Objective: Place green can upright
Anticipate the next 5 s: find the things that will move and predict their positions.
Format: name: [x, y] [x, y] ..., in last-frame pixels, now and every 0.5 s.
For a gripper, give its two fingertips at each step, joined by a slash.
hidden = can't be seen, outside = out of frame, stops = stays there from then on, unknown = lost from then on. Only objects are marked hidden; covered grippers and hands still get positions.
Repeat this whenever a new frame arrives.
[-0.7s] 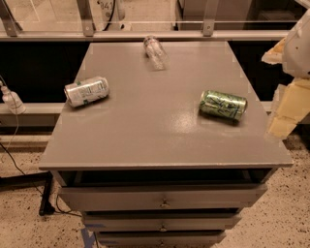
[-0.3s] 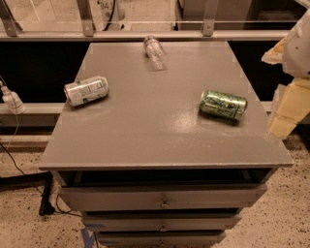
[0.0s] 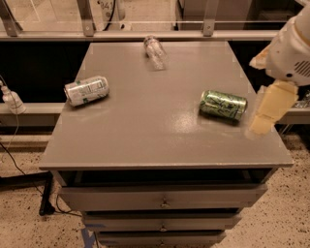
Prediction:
green can: [223, 105] [223, 105] [223, 105] [223, 105] [223, 105] [223, 106] [221, 102] [211, 93] [185, 84] [164, 83] [158, 87]
robot gripper: [251, 136]/[252, 64] [224, 128]/[240, 72] [211, 125]/[231, 77] [205, 123]/[223, 82] [200, 122]/[216, 86] [200, 116]/[211, 92] [199, 108]/[208, 86] [189, 97]/[197, 77] [165, 86]/[171, 65] [146, 80]/[152, 61] [143, 82]/[149, 63]

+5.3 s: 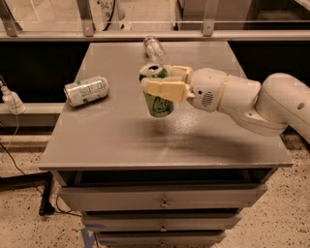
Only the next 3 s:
green can: [157, 90] [159, 95] [161, 100] [163, 104] [165, 106] [167, 106] [170, 108]
robot gripper: [143, 85]/[151, 66] [147, 91]/[155, 72] [150, 98]/[159, 77] [152, 102]/[160, 80] [154, 104]/[162, 82] [160, 110]/[171, 81] [172, 126]/[192, 81]

